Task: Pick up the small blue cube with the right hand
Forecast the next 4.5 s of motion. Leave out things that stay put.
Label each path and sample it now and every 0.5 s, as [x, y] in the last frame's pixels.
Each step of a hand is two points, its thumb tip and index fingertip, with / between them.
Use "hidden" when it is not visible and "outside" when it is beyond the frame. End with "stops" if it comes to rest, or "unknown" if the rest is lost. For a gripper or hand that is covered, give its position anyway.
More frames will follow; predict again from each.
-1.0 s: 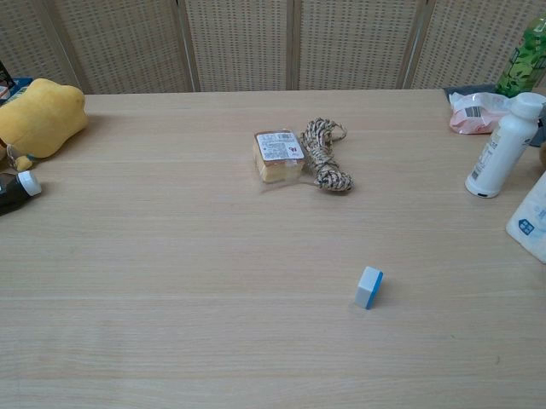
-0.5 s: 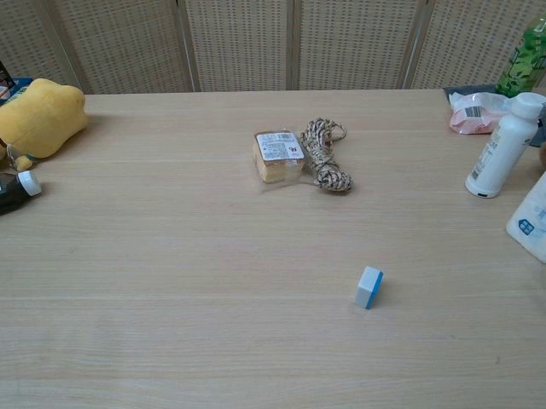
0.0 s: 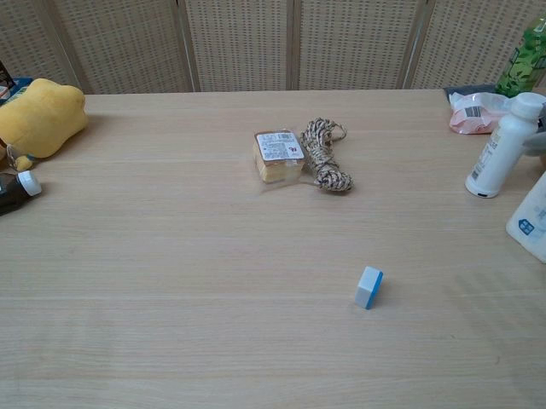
small blue and white block: [369, 288] [369, 288] [369, 288] [369, 288] [369, 288] [369, 288] [371, 288] [367, 277] [332, 207] [294, 124]
silver robot hand: [544, 273]/[524, 152] [480, 324]/[409, 222] [421, 337]/[359, 261] [395, 319]/[345, 259] [393, 319]/[352, 271] [391, 314]/[359, 275] [380, 305]/[367, 276] [367, 289]/[364, 264] [332, 219]/[331, 192] [293, 138]/[293, 107]

